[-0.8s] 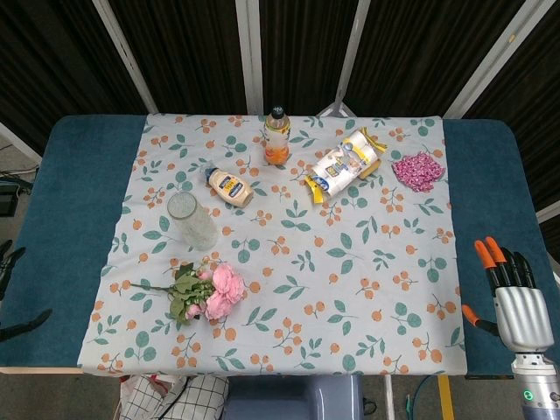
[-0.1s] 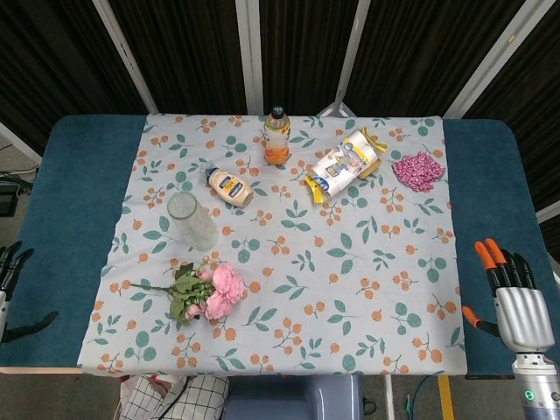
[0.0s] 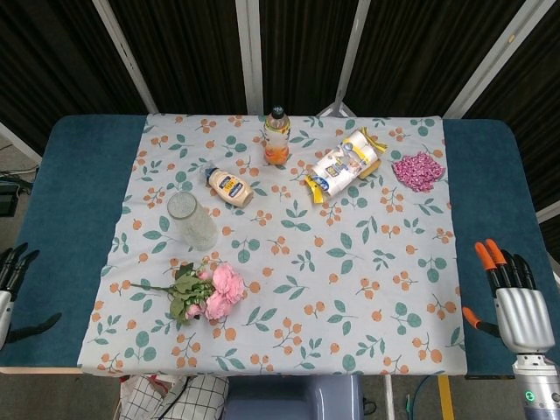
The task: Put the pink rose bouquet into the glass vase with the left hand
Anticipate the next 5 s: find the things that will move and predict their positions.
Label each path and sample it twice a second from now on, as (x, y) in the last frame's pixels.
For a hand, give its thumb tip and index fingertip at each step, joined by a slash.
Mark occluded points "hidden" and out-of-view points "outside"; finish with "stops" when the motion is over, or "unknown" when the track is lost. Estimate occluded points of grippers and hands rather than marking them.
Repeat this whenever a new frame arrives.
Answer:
pink rose bouquet: (204, 291) (204, 291) (204, 291) (204, 291) (204, 291) (203, 291) (205, 289) (215, 288) (225, 266) (219, 217) (202, 174)
left robot hand: (61, 314)/(39, 251) (97, 318)/(91, 253) (151, 321)/(157, 259) (187, 323)/(197, 264) (198, 317)/(207, 262) (204, 309)/(208, 267) (207, 302)/(211, 267) (215, 306)/(216, 263) (219, 289)/(217, 230) (210, 246)/(201, 181) (196, 208)/(179, 150)
right robot hand: (464, 309)/(478, 243) (467, 310)/(483, 244) (472, 308)/(491, 242) (478, 306)/(500, 240) (479, 305)/(501, 240) (476, 305)/(498, 240) (476, 305)/(499, 239) (476, 304)/(499, 239) (474, 305)/(496, 239) stops

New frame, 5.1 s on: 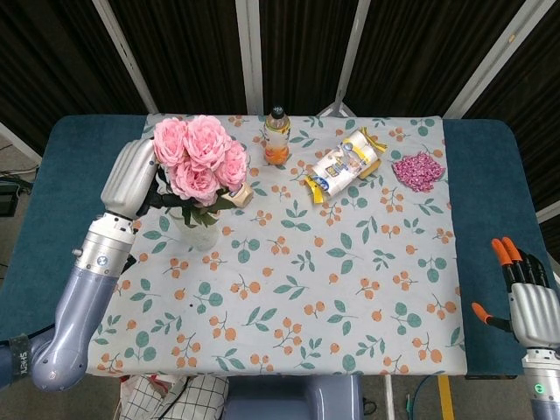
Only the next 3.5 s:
pink rose bouquet: (199, 167) (187, 151) (187, 156) (187, 163) (191, 179) (190, 188) stops
left robot hand: (193, 201)/(175, 145) (185, 186)/(171, 140) (188, 186)/(173, 144) (184, 191)/(172, 147) (178, 203)/(167, 148) (176, 218)/(169, 151) (140, 226)/(126, 155) (96, 274)/(75, 210)

